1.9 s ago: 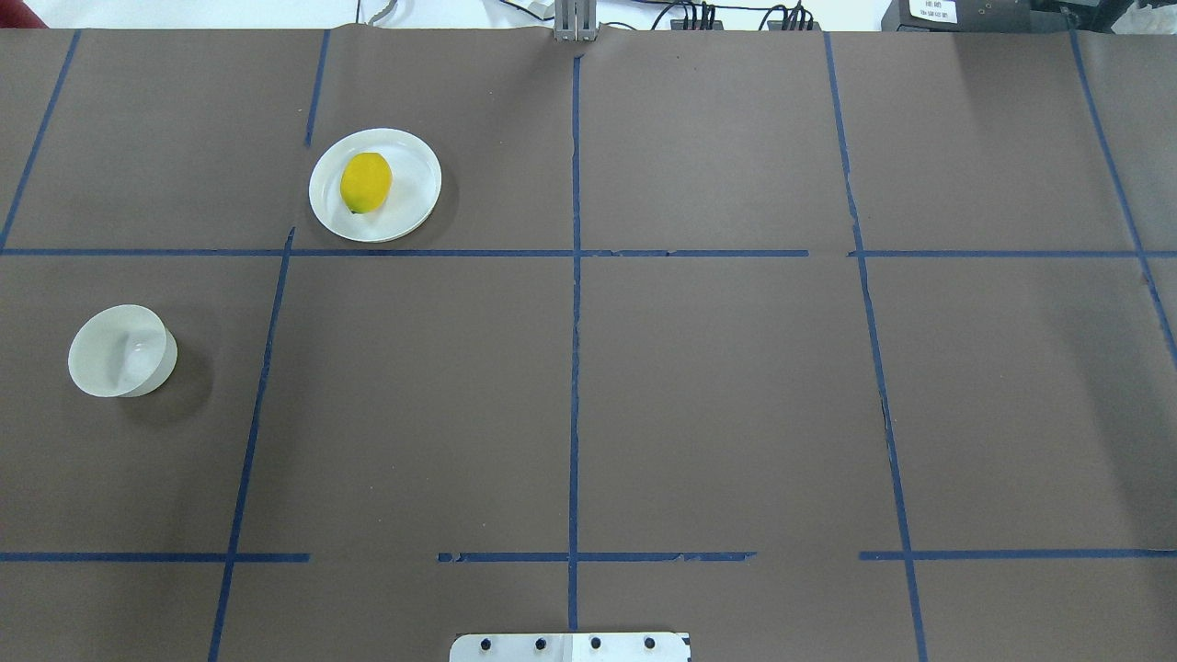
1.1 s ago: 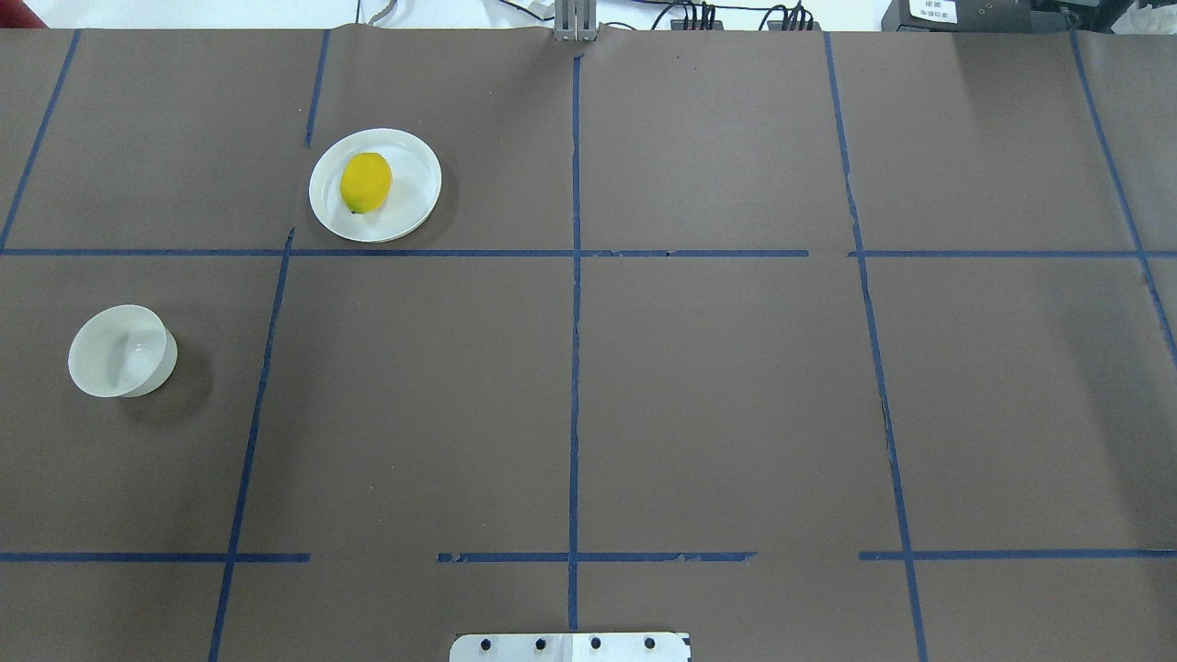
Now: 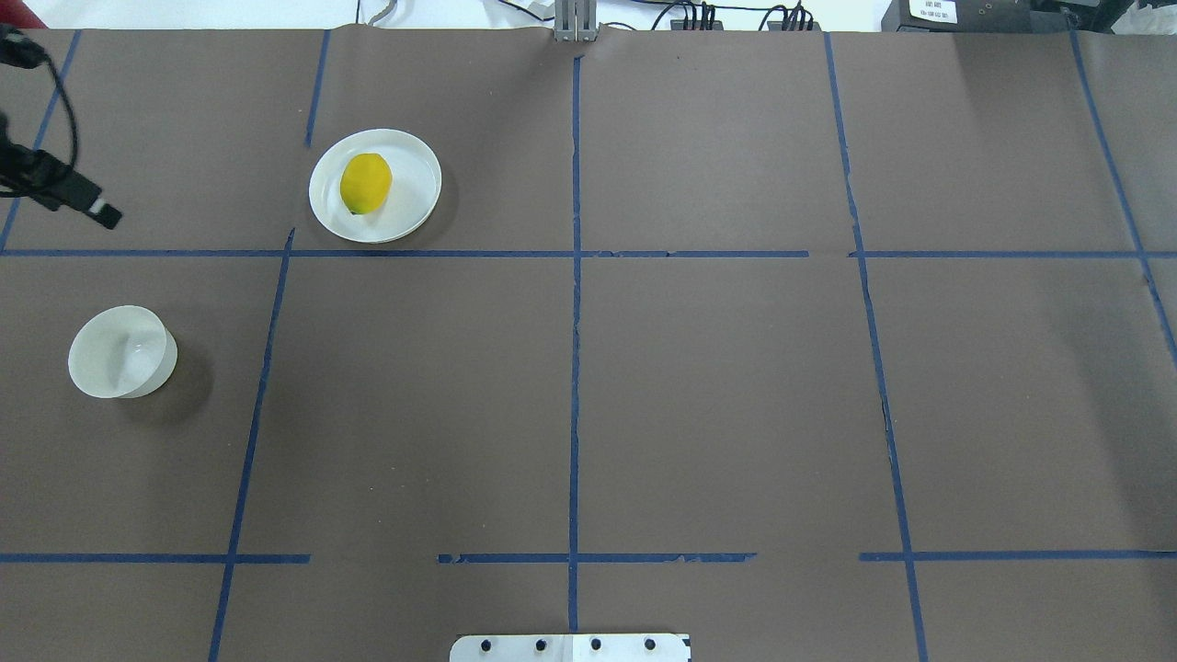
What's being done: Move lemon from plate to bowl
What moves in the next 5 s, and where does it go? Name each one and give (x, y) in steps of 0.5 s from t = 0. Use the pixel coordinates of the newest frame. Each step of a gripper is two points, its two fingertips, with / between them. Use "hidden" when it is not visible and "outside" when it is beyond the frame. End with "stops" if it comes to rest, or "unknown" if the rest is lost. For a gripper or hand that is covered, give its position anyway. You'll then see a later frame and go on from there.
yellow lemon: (366, 182) (366, 182) (366, 182) (366, 182) (366, 177) (366, 171) (334, 182) (244, 227) (193, 272) (143, 317) (107, 353)
black robot gripper: (110, 226)/(118, 215) (300, 196)/(306, 183) (363, 184)/(369, 165) (388, 180)/(395, 156) (389, 182)/(396, 157) (391, 183)/(397, 158) (360, 199)/(363, 174) (270, 247)/(266, 221) (219, 289)/(215, 265) (169, 331)/(165, 308) (120, 362)/(118, 342)

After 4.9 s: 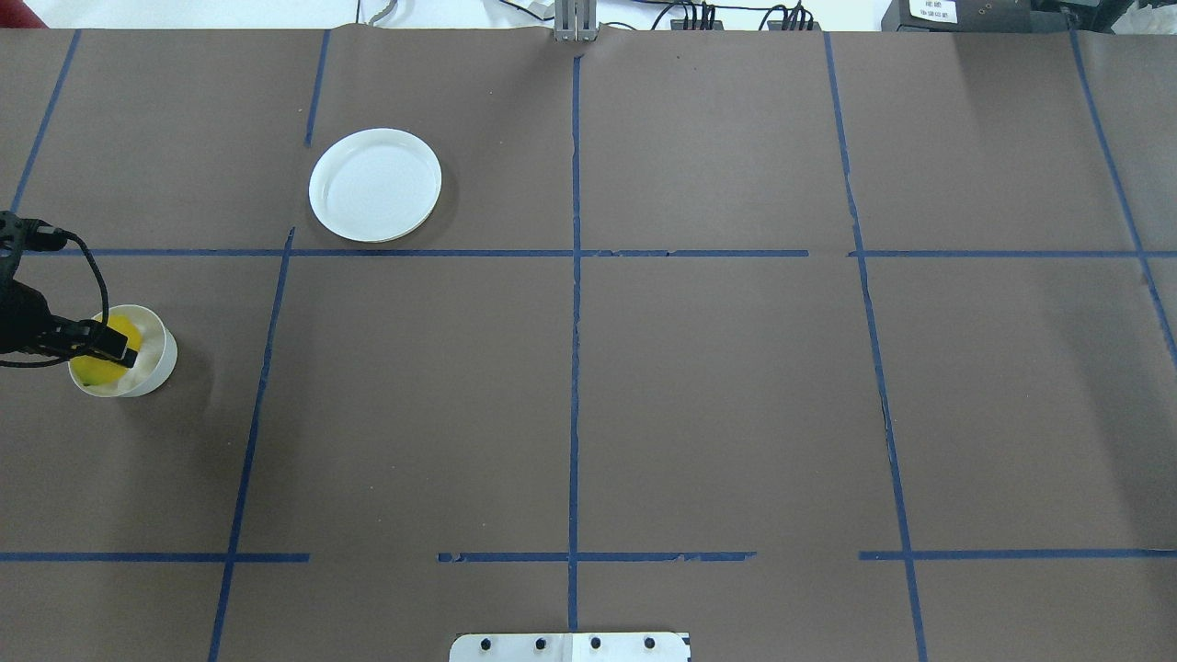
black robot gripper: (131, 362)/(127, 340) (88, 362)/(92, 348) outside outside outside outside outside outside outside outside outside

